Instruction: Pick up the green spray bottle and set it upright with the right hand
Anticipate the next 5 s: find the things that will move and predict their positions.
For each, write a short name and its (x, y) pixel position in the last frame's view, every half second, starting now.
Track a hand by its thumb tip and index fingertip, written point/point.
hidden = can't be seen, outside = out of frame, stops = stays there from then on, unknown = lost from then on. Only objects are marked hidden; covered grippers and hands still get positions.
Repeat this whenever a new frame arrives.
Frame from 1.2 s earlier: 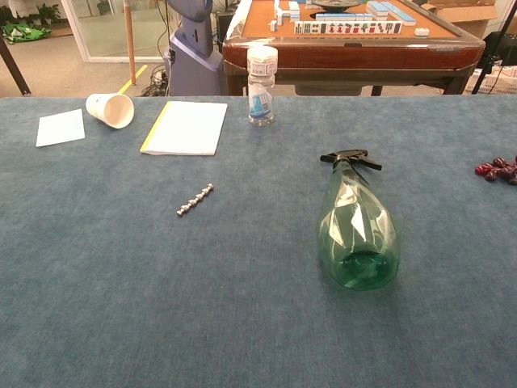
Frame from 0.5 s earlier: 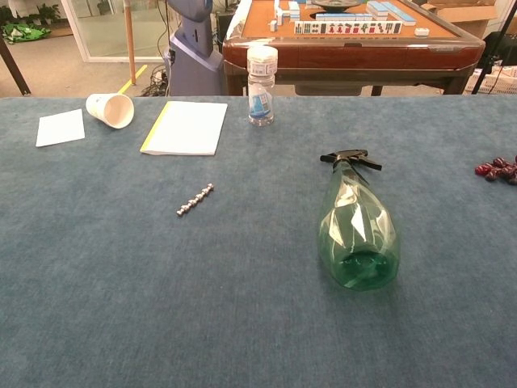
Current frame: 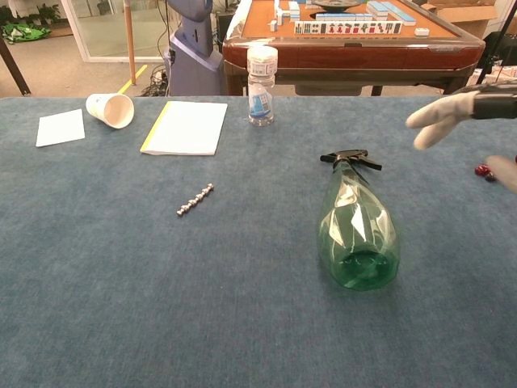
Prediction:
green spray bottle: (358, 225) (358, 225) (379, 224) (417, 220) (432, 211) (432, 210) (427, 211) (408, 210) (381, 208) (381, 208) (372, 206)
right robot hand: (489, 159)/(408, 124) (372, 205)/(304, 183) (365, 227)/(312, 222) (421, 208)/(377, 209) (453, 172)/(405, 152) (439, 144)/(387, 122) (416, 135)/(373, 134) (381, 153)/(340, 152) (344, 174)/(295, 159) (385, 210)/(313, 140) (416, 214)/(349, 145)

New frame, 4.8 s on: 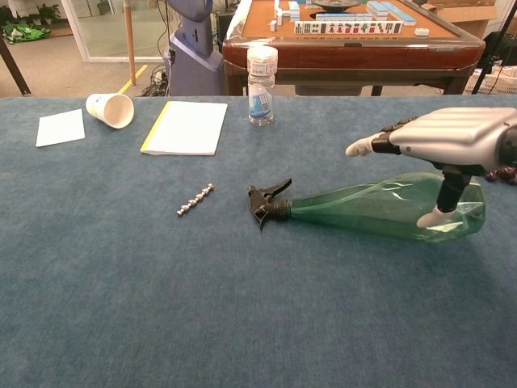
green spray bottle: (381, 208) (353, 202) (352, 201) (351, 200) (349, 199) (346, 196) (329, 169) (327, 126) (331, 115) (320, 123) (323, 131)
right robot hand: (419, 224)/(348, 153) (409, 194)/(351, 130) (373, 201)/(297, 131) (357, 226)/(290, 180) (346, 235)/(296, 206) (338, 236)/(302, 216) (317, 197)/(289, 171) (308, 127)/(288, 94) (323, 84)/(300, 79) (318, 98)/(293, 89) (322, 121)/(293, 96)

